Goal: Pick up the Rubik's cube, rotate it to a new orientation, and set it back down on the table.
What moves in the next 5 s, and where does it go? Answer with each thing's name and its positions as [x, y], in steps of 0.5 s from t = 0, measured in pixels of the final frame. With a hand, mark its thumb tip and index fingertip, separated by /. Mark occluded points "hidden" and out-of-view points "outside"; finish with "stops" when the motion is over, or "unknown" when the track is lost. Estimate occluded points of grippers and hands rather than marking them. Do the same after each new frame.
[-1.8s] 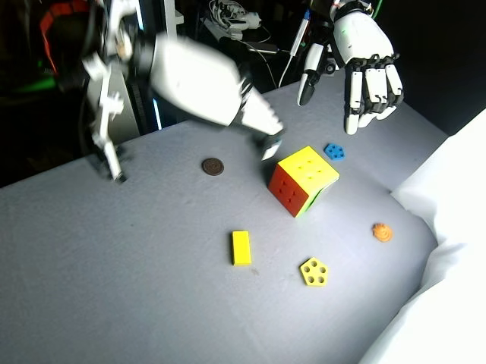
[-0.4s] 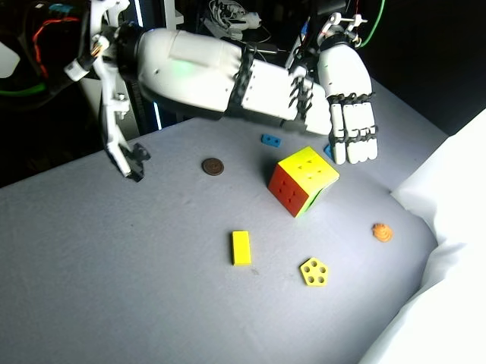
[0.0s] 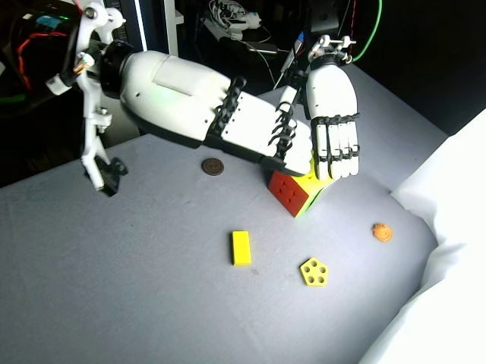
Rubik's cube: [302, 181] [302, 181] [302, 181] [302, 181] [302, 182] [302, 182] [302, 180] [302, 173] [302, 162] [303, 154] [304, 155]
left robot hand: [249, 130]/[308, 155] [247, 136]/[303, 163] [249, 129]/[305, 153] [247, 132]/[302, 157] [244, 135]/[294, 157] [243, 136]/[290, 158] [243, 136]/[290, 158] [245, 135]/[290, 154] [250, 133]/[293, 144] [253, 130]/[294, 135] [249, 127]/[286, 129]
right robot hand: [279, 112]/[323, 178] [293, 136]/[333, 190] [296, 141]/[336, 199] [295, 146]/[336, 203] [294, 150]/[336, 207] [293, 152]/[336, 209] [293, 151]/[331, 204] [292, 144]/[325, 192] [290, 132]/[326, 182] [289, 122]/[327, 175] [290, 123]/[329, 175]

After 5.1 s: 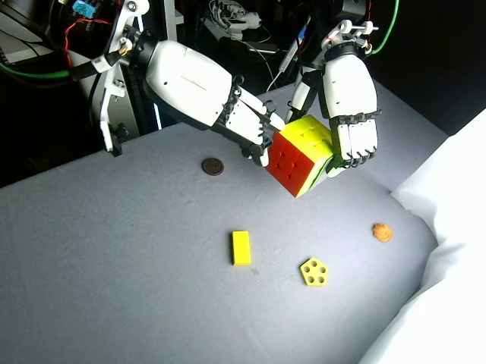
Rubik's cube: [305, 155] [306, 156] [308, 157] [312, 156] [314, 157] [316, 157] [319, 157] [321, 157] stops
left robot hand: [248, 126]/[284, 128] [256, 123]/[291, 121] [255, 128]/[289, 126] [261, 133]/[294, 132] [260, 136]/[291, 136] [259, 140]/[290, 140] [259, 146]/[289, 147] [259, 149]/[290, 151] [258, 150]/[287, 154] [260, 152]/[289, 157] [262, 153]/[291, 159]
right robot hand: [290, 124]/[330, 175] [293, 123]/[331, 175] [294, 123]/[334, 176] [296, 123]/[338, 175] [297, 126]/[340, 175] [298, 129]/[342, 175] [300, 133]/[346, 176] [301, 135]/[350, 176] [301, 135]/[350, 176] [303, 135]/[353, 176] [304, 135]/[355, 176]

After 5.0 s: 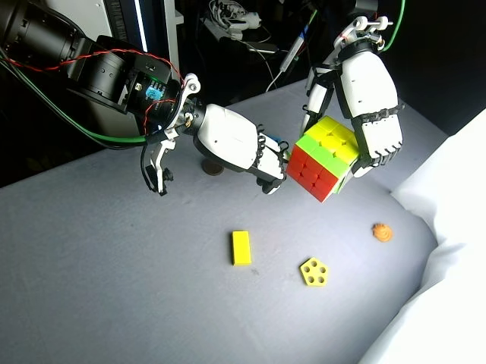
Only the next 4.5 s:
Rubik's cube: [324, 158] [316, 157] [314, 157] [301, 165] [289, 172] [287, 173] stops
left robot hand: [262, 153]/[291, 159] [260, 141]/[287, 146] [275, 102]/[311, 97] [274, 121]/[313, 121] [273, 138]/[316, 143] [272, 140]/[313, 146] [268, 140]/[307, 148] [273, 143]/[312, 148] [282, 133]/[319, 145] [287, 125]/[323, 143]
right robot hand: [304, 135]/[355, 176] [298, 129]/[344, 177] [299, 127]/[342, 177] [291, 132]/[325, 182] [284, 137]/[310, 188] [282, 138]/[309, 192] [279, 136]/[317, 198] [277, 130]/[325, 191] [285, 116]/[346, 175] [291, 107]/[361, 165]

